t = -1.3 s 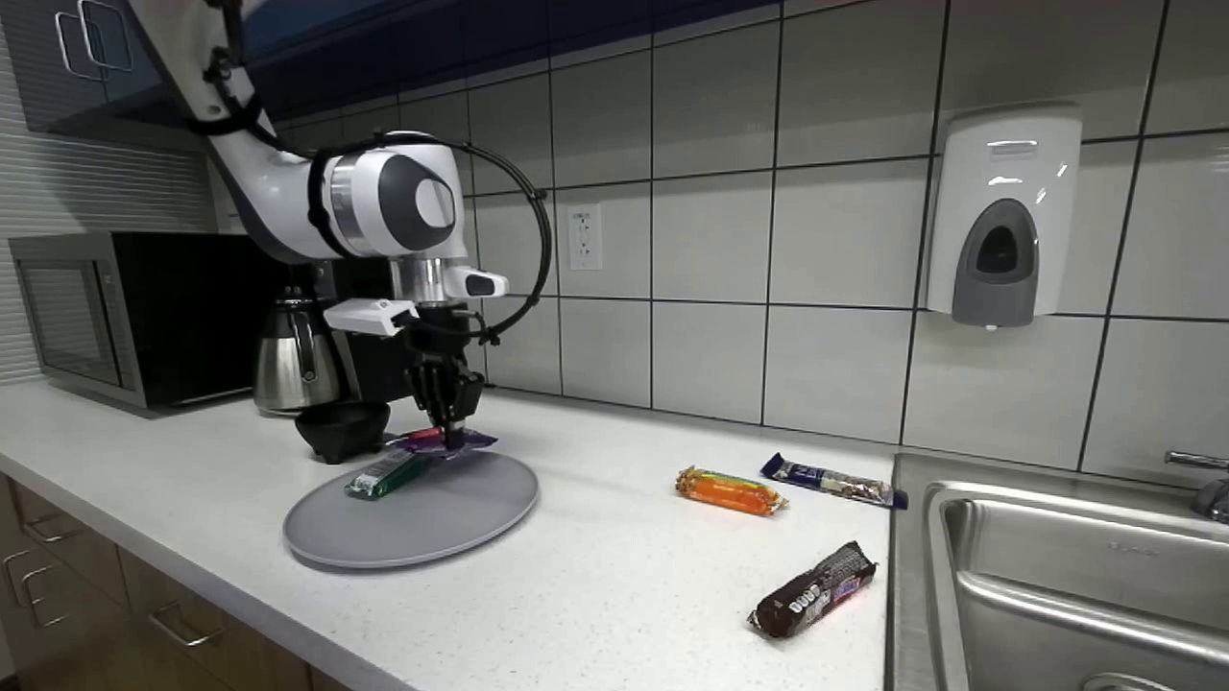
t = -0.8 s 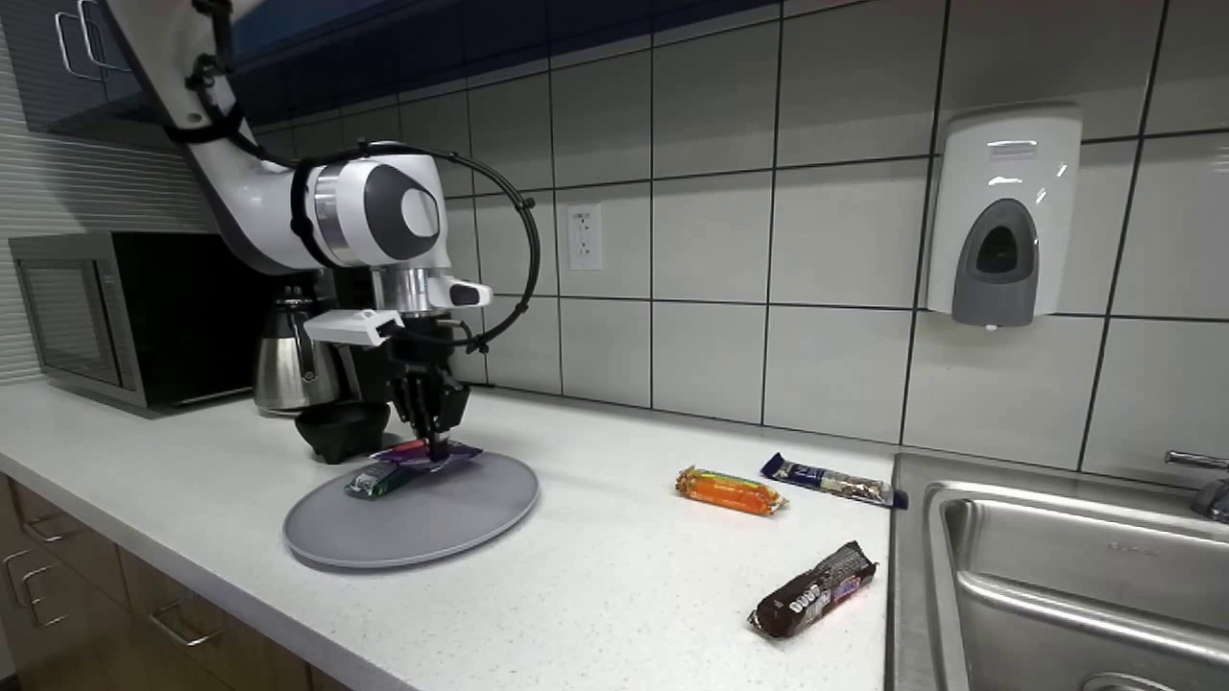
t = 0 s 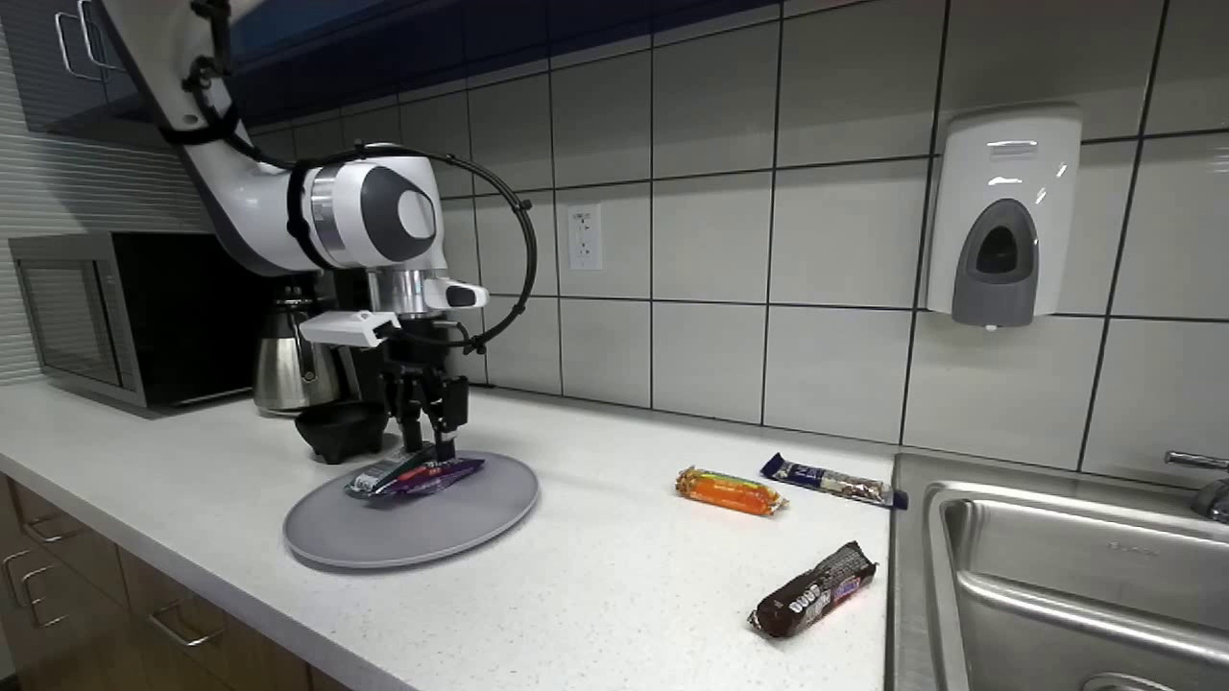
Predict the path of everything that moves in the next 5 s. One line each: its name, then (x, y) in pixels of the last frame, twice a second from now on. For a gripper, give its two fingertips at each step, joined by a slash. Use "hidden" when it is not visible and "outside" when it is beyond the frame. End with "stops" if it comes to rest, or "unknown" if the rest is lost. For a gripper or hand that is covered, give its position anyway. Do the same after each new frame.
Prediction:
gripper: (446, 457)/(414, 450) (466, 445)/(421, 435) (494, 435)/(455, 423) (521, 427)/(489, 411) (551, 421)/(525, 403) (584, 429)/(562, 409) (621, 442)/(599, 419) (654, 463)/(632, 437) (675, 471)/(661, 442) (683, 473)/(680, 443) (701, 483)/(703, 453)

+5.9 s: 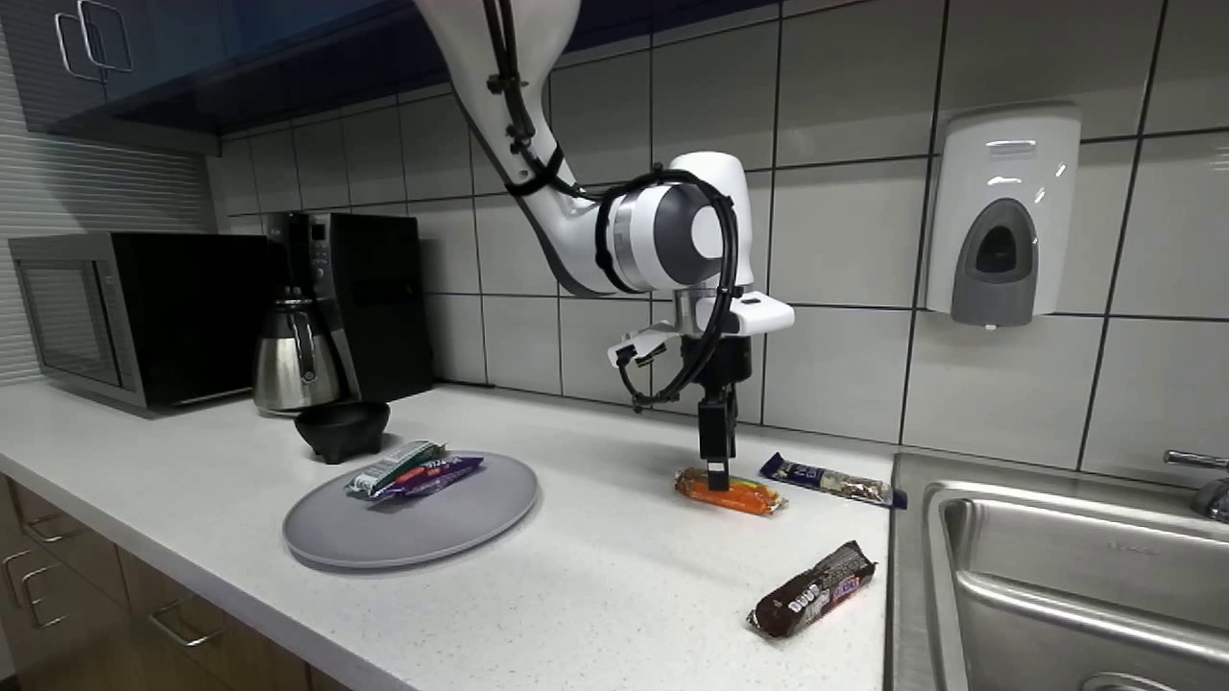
orange snack bar: (730, 491) (730, 491) (730, 491) (729, 482) (721, 467) (683, 443) (631, 426) (582, 428) (545, 428) (514, 431) (483, 433)
gripper: (722, 492)/(725, 462) (727, 499)/(729, 468) (733, 504)/(734, 482) (737, 502)/(737, 487) (729, 485)/(730, 471) (695, 455)/(695, 442) (636, 438)/(634, 427) (589, 440)/(584, 429) (552, 437)/(546, 427) (519, 433)/(511, 423) (490, 441)/(482, 431)

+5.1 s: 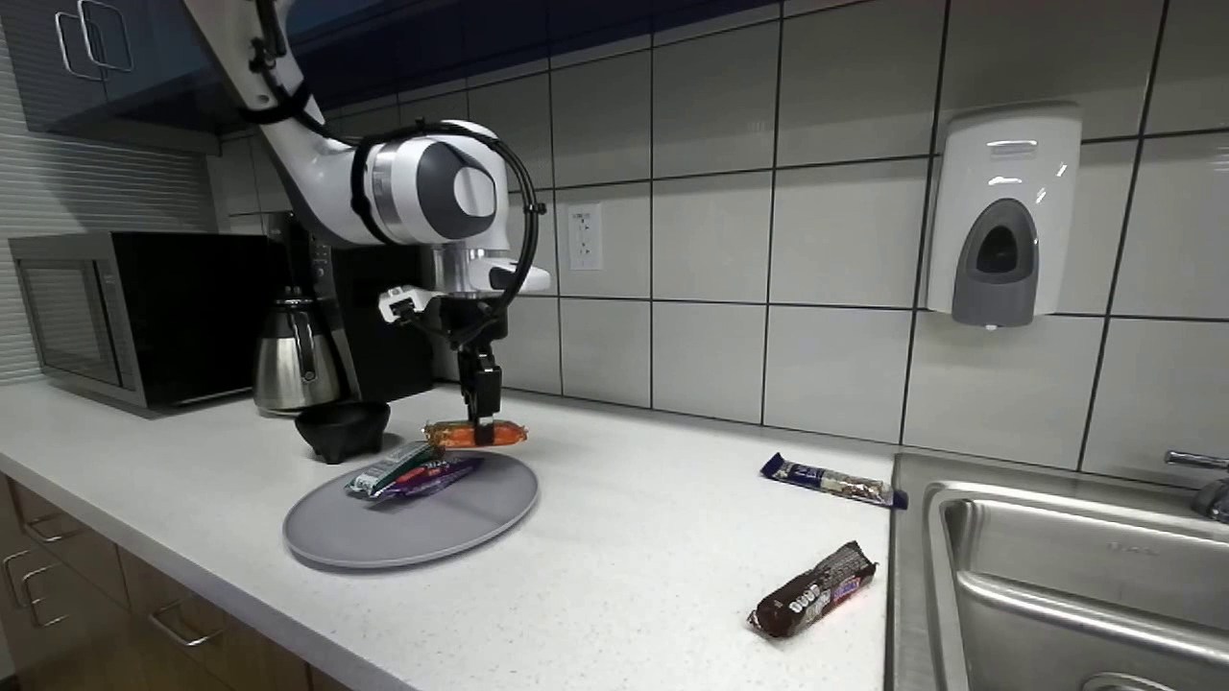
orange snack bar: (474, 434) (473, 445) (472, 453) (466, 459) (460, 460) (451, 471) (444, 487) stops
gripper: (486, 442)/(478, 432) (486, 452)/(473, 444) (486, 455)/(468, 449) (481, 467)/(459, 462) (479, 467)/(456, 464) (466, 466)/(443, 463) (472, 465)/(435, 460) (480, 460)/(433, 450) (514, 459)/(474, 444) (547, 447)/(510, 429) (592, 435)/(557, 414)

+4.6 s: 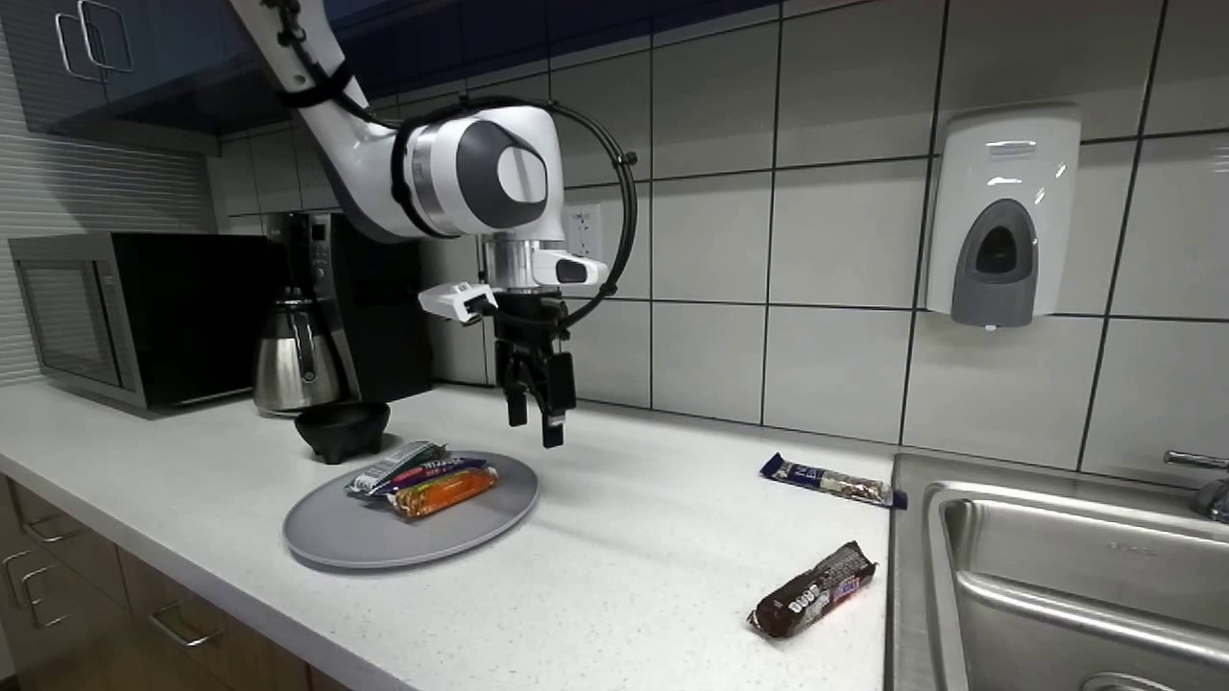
gripper: (554, 444)/(518, 426) (603, 433)/(568, 412) (638, 433)/(607, 408) (675, 424)/(649, 398) (707, 431)/(685, 404) (735, 439)/(717, 410) (760, 445)/(747, 415) (787, 460)/(778, 428) (806, 469)/(798, 436) (818, 484)/(812, 449) (823, 490)/(817, 455)

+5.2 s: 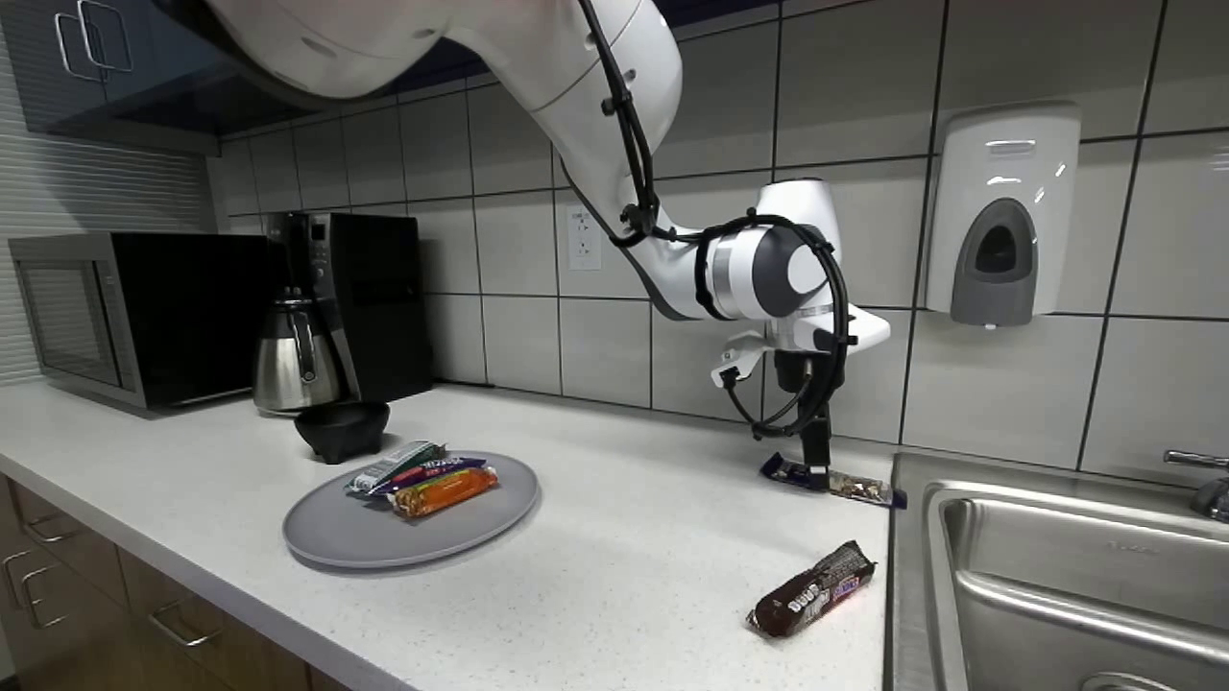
dark blue nut bar: (833, 482) (833, 475) (824, 464) (814, 453) (805, 441) (775, 422) (739, 417) (694, 415) (651, 413) (608, 418) (568, 417)
gripper: (823, 492)/(817, 460) (824, 487)/(822, 473) (825, 484)/(823, 471) (822, 475)/(819, 463) (798, 452)/(796, 441) (768, 432)/(766, 422) (731, 425)/(729, 415) (688, 424)/(687, 415) (644, 421)/(642, 413) (602, 426)/(600, 418) (561, 422)/(560, 414)

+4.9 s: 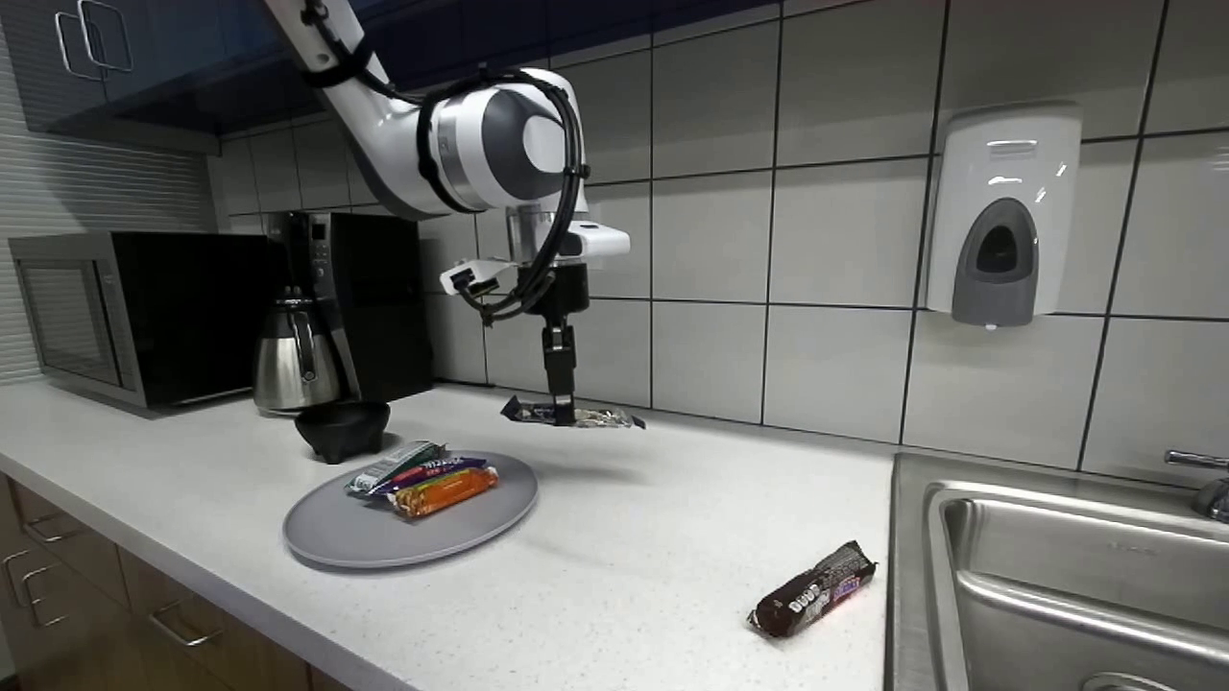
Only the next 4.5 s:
dark blue nut bar: (572, 417) (538, 418) (519, 434) (512, 442) (505, 451) (479, 465) (466, 478) (459, 485) (449, 494) (443, 517)
gripper: (567, 423)/(565, 415) (533, 425)/(531, 417) (517, 440)/(510, 433) (513, 452)/(502, 445) (507, 456)/(492, 451) (483, 469)/(466, 465) (470, 482)/(452, 479) (471, 487)/(452, 485) (457, 494)/(438, 492) (457, 504)/(427, 500)

